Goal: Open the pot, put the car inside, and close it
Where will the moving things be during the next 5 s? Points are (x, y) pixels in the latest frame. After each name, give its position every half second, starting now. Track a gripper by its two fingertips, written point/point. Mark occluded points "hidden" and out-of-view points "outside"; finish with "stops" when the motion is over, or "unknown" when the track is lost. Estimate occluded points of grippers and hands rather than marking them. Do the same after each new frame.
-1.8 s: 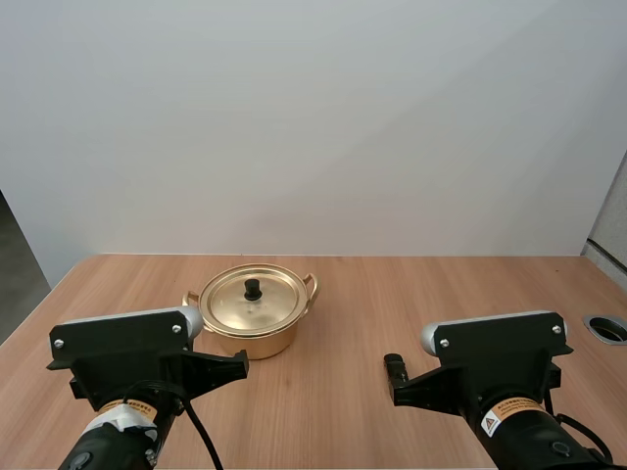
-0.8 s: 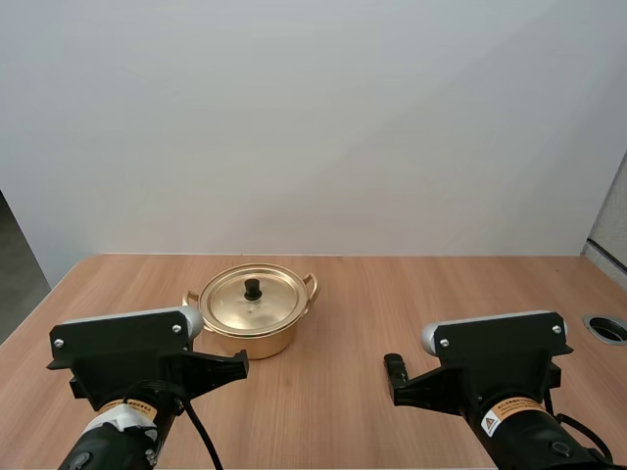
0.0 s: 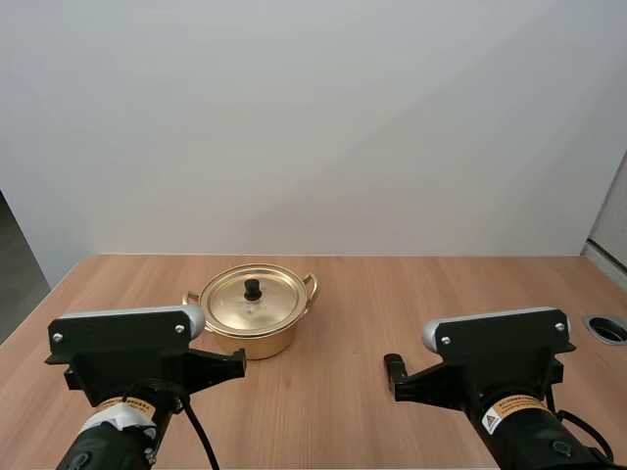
gold pot lid with black knob: (253, 300) (253, 300) (253, 300) (253, 300) (253, 300) (253, 300) (253, 300) (251, 299) (249, 298) (235, 182) (219, 75)
robot's left gripper: (184, 327)/(184, 327) (124, 185)/(124, 185) (165, 181)/(165, 181) (223, 151)/(242, 159) (232, 235)/(272, 245) (229, 255)/(267, 264) (238, 270)/(275, 280) (234, 278)/(269, 290) (247, 287)/(259, 292) (268, 170)/(284, 173) (198, 45)/(223, 53)
robot's right gripper: (447, 342)/(447, 342) (522, 212)/(522, 212) (505, 221)/(505, 221) (455, 258)/(455, 258) (450, 256)/(450, 256) (453, 257)/(453, 257) (456, 256)/(456, 256) (456, 256)/(456, 256) (456, 257)/(456, 257) (458, 258)/(458, 258) (401, 275)/(430, 268)

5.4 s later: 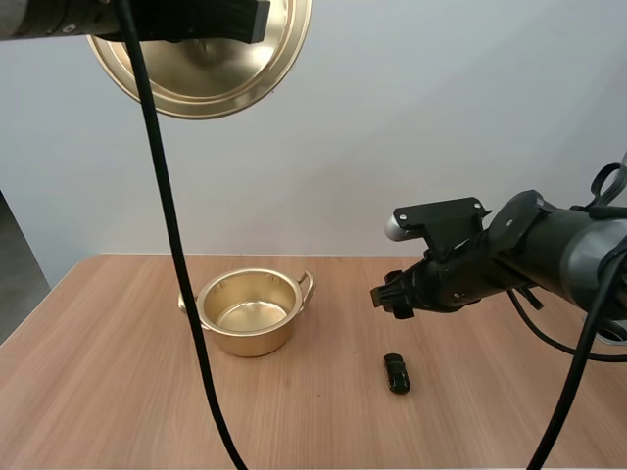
gold pot lid with black knob: (197, 19) (199, 23) (202, 27) (203, 30) (198, 25) (192, 21) (188, 18) (190, 36) (196, 113) (202, 190) (225, 241)
black toy car: (396, 374) (396, 374) (396, 374) (385, 369) (333, 341) (280, 314) (239, 297) (244, 320) (241, 322) (237, 324) hidden
robot's left gripper: outside outside outside outside/(213, 5) outside/(203, 9) outside outside outside outside (193, 176)/(213, 180) (242, 249)/(255, 255)
robot's right gripper: (387, 304)/(433, 295) (384, 333)/(427, 323) (382, 361)/(422, 350) (377, 381)/(402, 371) (384, 334)/(402, 326) (292, 259)/(308, 248) (239, 297)/(254, 286) (245, 300)/(260, 288) (315, 210)/(315, 210) (430, 237)/(430, 237) (452, 213)/(452, 213)

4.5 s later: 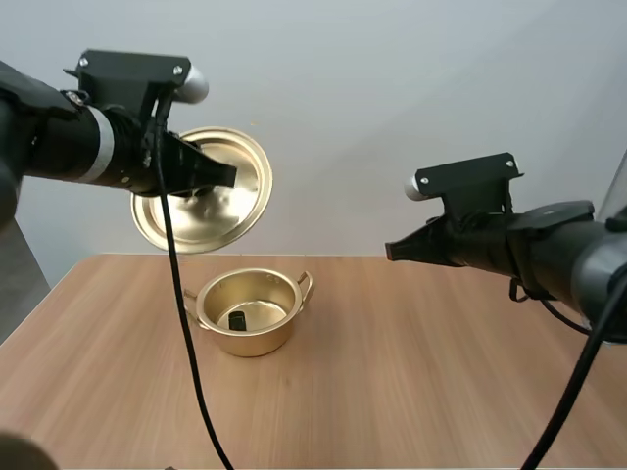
gold pot lid with black knob: (202, 190) (225, 241) (249, 292) stops
robot's left gripper: (193, 176)/(213, 180) (242, 249)/(255, 255) (249, 278)/(261, 283) (250, 286)/(262, 291) (240, 224)/(278, 235) (235, 222)/(283, 233) (163, 278)/(223, 284) (164, 340)/(222, 336) (167, 342)/(224, 337) (193, 373)/(247, 362) (214, 361)/(215, 361)
robot's right gripper: (430, 237)/(430, 237) (452, 213)/(452, 213) (453, 211)/(453, 211) (451, 212)/(451, 212) (449, 218)/(449, 218) (404, 241)/(404, 241) (388, 237)/(388, 237) (413, 260)/(413, 260) (460, 336)/(460, 336) (431, 344)/(431, 344) (445, 346)/(445, 346)

